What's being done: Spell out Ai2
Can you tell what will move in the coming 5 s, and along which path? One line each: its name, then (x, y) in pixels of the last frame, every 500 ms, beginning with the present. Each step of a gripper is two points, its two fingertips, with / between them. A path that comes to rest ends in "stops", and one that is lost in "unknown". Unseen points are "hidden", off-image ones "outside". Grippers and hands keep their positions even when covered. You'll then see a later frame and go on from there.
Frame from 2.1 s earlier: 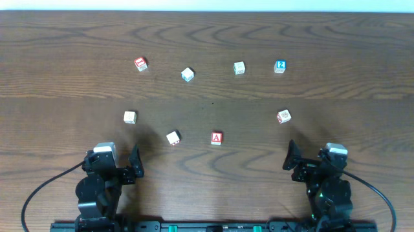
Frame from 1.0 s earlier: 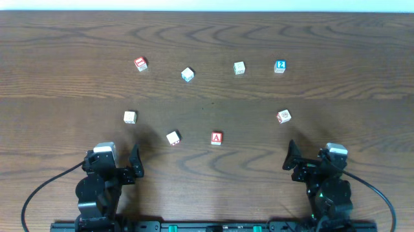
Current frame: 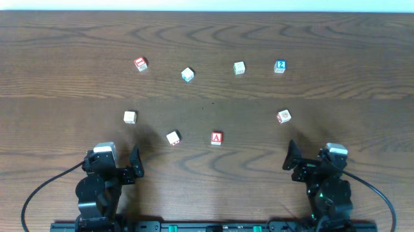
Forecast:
robot's left gripper: (104, 148)/(136, 146) (104, 148)/(136, 146) (103, 148)/(134, 145) (103, 134)/(135, 132) (97, 67)/(130, 65) (106, 30)/(133, 23) (133, 44)/(157, 55) (127, 58)/(144, 77) (132, 47)/(147, 67) (130, 50)/(145, 69) (130, 51)/(146, 68)

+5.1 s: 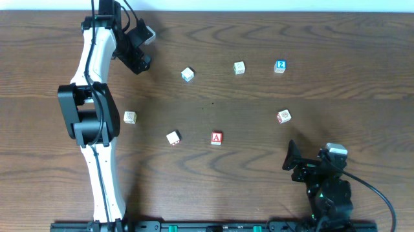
red letter I block: hidden (141, 64) hidden hidden hidden hidden (141, 64) (141, 64) (139, 62) (151, 58) (191, 67)
robot's left gripper: (130, 50)/(147, 67) (130, 44)/(147, 62) (131, 48)/(148, 66) (132, 55)/(149, 71) (134, 54)/(149, 68) (136, 57)/(146, 66) (137, 59)/(145, 65) (138, 60)/(144, 64) (136, 58)/(142, 61) (136, 55)/(143, 55) (191, 61)/(199, 62)

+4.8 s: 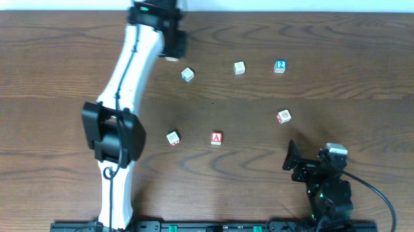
red letter I block: (172, 55) (221, 84) (213, 90) (214, 99) stops
robot's left gripper: (168, 51)/(176, 52) (217, 79)/(225, 80) (210, 88)/(217, 88) (210, 97)/(217, 97) (210, 99)/(218, 98) (210, 99)/(218, 99) (208, 105)/(221, 105) (207, 94)/(227, 95) (193, 54)/(212, 54) (179, 55)/(194, 58) (183, 59)/(195, 61)

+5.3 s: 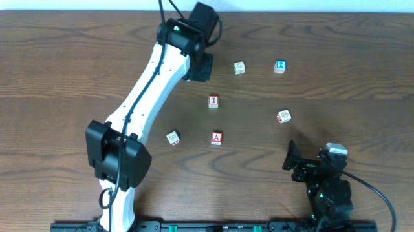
robot's left gripper: (187, 71)/(199, 74) (194, 83)/(200, 84) (196, 87)/(199, 88) (194, 114)/(200, 115) (206, 132)/(222, 134) (208, 133)/(224, 135) (211, 137)/(226, 139) (213, 139)/(228, 142) (211, 142)/(224, 142) (210, 143)/(222, 143) (212, 143)/(220, 143)

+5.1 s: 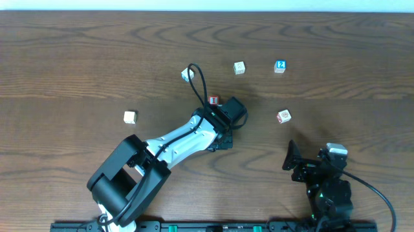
robot's left gripper: (212, 143)/(220, 143) (207, 140)/(215, 140) (190, 104)/(197, 104) (194, 100)/(201, 100) (195, 101)/(203, 101) (195, 103)/(203, 103) stops

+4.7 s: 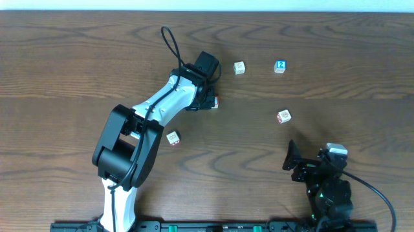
robot's left gripper: (197, 104)/(205, 104) (195, 104)/(206, 103) (194, 101)/(207, 100) (194, 94)/(207, 93) (187, 86)/(199, 85) (182, 94)/(183, 94) (187, 94)/(187, 93) (190, 97)/(191, 97) (195, 98)/(195, 98) stops

